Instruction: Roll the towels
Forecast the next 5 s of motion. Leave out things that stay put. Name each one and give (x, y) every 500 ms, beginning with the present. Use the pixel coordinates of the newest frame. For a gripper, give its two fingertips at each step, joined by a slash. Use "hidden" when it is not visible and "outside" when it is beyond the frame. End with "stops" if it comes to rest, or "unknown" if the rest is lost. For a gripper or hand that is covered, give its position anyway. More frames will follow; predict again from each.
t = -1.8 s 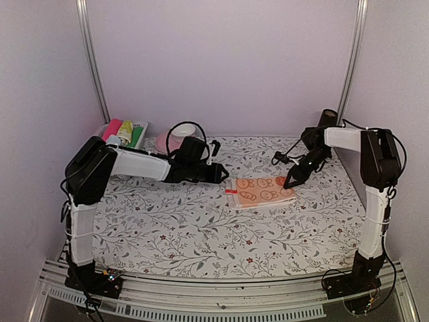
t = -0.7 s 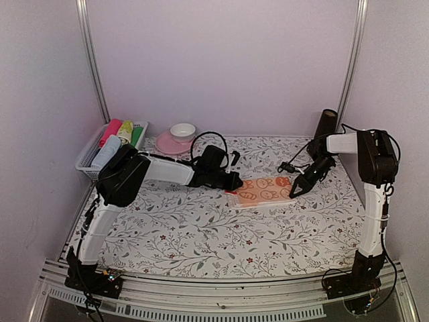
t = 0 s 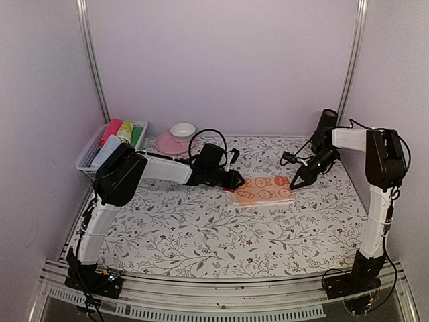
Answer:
orange rabbit-print towel: (261, 191) (261, 191) (261, 191) (253, 188) (245, 185) (240, 183) (238, 182) (239, 182) (239, 182) (243, 191) (243, 196)
robot's left gripper: (237, 181)/(243, 182) (241, 183)/(248, 185) (243, 196)/(246, 197) (236, 195)/(240, 197) (219, 186)/(227, 188) (216, 161)/(232, 167) (253, 175)/(265, 186) (255, 182)/(263, 191) (257, 189)/(263, 196) (256, 203)/(260, 210) (243, 215)/(250, 236)
robot's right gripper: (291, 188)/(291, 187) (292, 193)/(292, 192) (293, 198)/(293, 198) (290, 180)/(291, 179) (290, 178)/(291, 176) (291, 178)/(292, 177) (291, 177)/(293, 175) (293, 174)/(294, 172) (293, 175)/(294, 173) (293, 174)/(294, 173) (288, 181)/(289, 173)

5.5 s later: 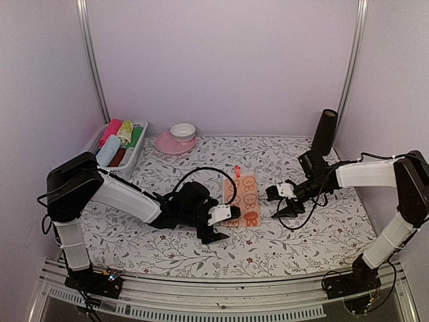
robot's left gripper: (225, 214)/(228, 238) (235, 217)/(235, 232) (236, 223)/(236, 225) (234, 222)/(234, 222) (236, 220)/(236, 220) (238, 217)/(238, 218) (235, 216)/(238, 224) (229, 214)/(233, 230) (236, 220)/(237, 237) (238, 221)/(239, 229) (237, 220)/(237, 221)
robot's right gripper: (272, 217)/(268, 201) (270, 217)/(266, 202) (272, 220)/(267, 204) (273, 226)/(267, 210) (268, 226)/(263, 210) (258, 224)/(256, 214) (257, 218)/(257, 217) (262, 217)/(262, 216) (265, 217)/(265, 216) (268, 215)/(268, 214) (269, 215)/(269, 214)

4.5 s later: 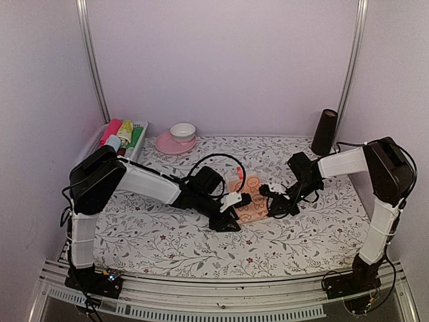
robot's left gripper: (238, 221)/(239, 229) (237, 220)/(237, 222) (238, 219)/(238, 219) (237, 217)/(237, 217) (237, 214)/(237, 214) (237, 214)/(237, 214) (237, 215)/(237, 215) (234, 211)/(239, 217) (239, 194)/(243, 199) (238, 202)/(243, 208) (237, 206)/(242, 212)
robot's right gripper: (268, 215)/(268, 214) (269, 215)/(269, 214) (270, 213)/(269, 211) (273, 208)/(272, 200) (273, 206)/(272, 204) (267, 210)/(267, 208) (266, 208)/(266, 206) (266, 206)/(266, 205) (267, 204)/(267, 203) stops

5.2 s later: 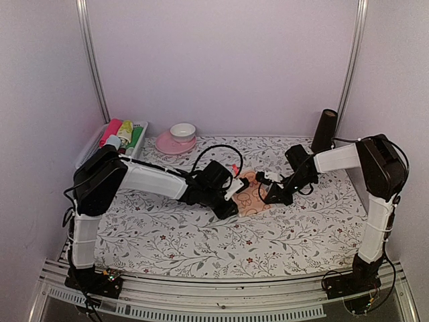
orange rabbit-print towel: (250, 192) (248, 191) (247, 191) (247, 191) (247, 191) (246, 194) (246, 201) (244, 204) (241, 204) stops
robot's left gripper: (230, 204)/(236, 212) (231, 201)/(237, 217) (244, 209)/(244, 225) (245, 208)/(245, 218) (243, 211)/(243, 213) (241, 215)/(241, 216) (237, 222)/(237, 222) (232, 225)/(233, 226) (232, 225)/(232, 225) (223, 214)/(225, 220) (229, 218)/(230, 226)
robot's right gripper: (266, 202)/(266, 202) (267, 201)/(267, 200) (267, 200)/(267, 200) (267, 201)/(267, 200) (267, 201)/(267, 200) (275, 203)/(275, 194) (271, 221)/(267, 205) (264, 228)/(260, 215) (257, 220)/(256, 217) (255, 220)/(255, 219) (257, 217)/(257, 216)

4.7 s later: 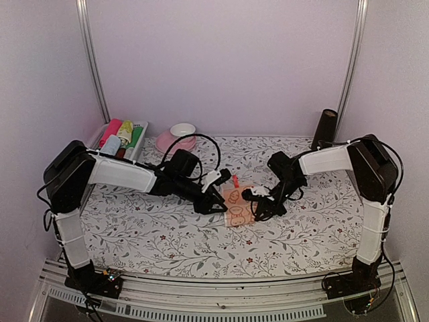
robot's left gripper: (224, 203)/(227, 211) (233, 225)/(233, 234) (235, 220)/(235, 230) (236, 216)/(236, 227) (233, 215)/(234, 226) (234, 219)/(234, 219) (233, 219)/(233, 220) (233, 222)/(233, 222) (233, 222)/(233, 223) (231, 220)/(232, 225) (224, 211)/(226, 223)
robot's right gripper: (256, 219)/(256, 218) (257, 217)/(257, 216) (257, 216)/(257, 216) (257, 217)/(257, 216) (257, 217)/(257, 216) (260, 216)/(259, 212) (272, 225)/(267, 209) (260, 226)/(254, 209) (256, 226)/(252, 215) (252, 220)/(251, 218) (251, 221)/(251, 219)

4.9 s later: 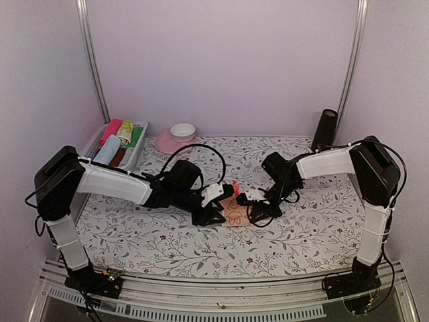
orange rabbit-print towel: (237, 210) (241, 209) (241, 209) (243, 209) (245, 208) (245, 207) (244, 207) (243, 206) (242, 207) (242, 210) (245, 212)
robot's left gripper: (223, 211)/(225, 222) (231, 220)/(232, 233) (231, 215)/(232, 228) (232, 216)/(232, 225) (234, 219)/(234, 221) (233, 217)/(234, 219) (234, 217)/(234, 219) (233, 217)/(234, 219) (225, 209)/(228, 219) (233, 213)/(234, 230) (236, 214)/(237, 230)
robot's right gripper: (251, 221)/(251, 220) (252, 219)/(252, 218) (252, 220)/(252, 219) (253, 220)/(252, 219) (264, 215)/(262, 208) (265, 226)/(259, 210) (257, 226)/(253, 212) (254, 218)/(252, 211) (251, 214)/(251, 212) (252, 217)/(251, 215) (255, 222)/(254, 220)

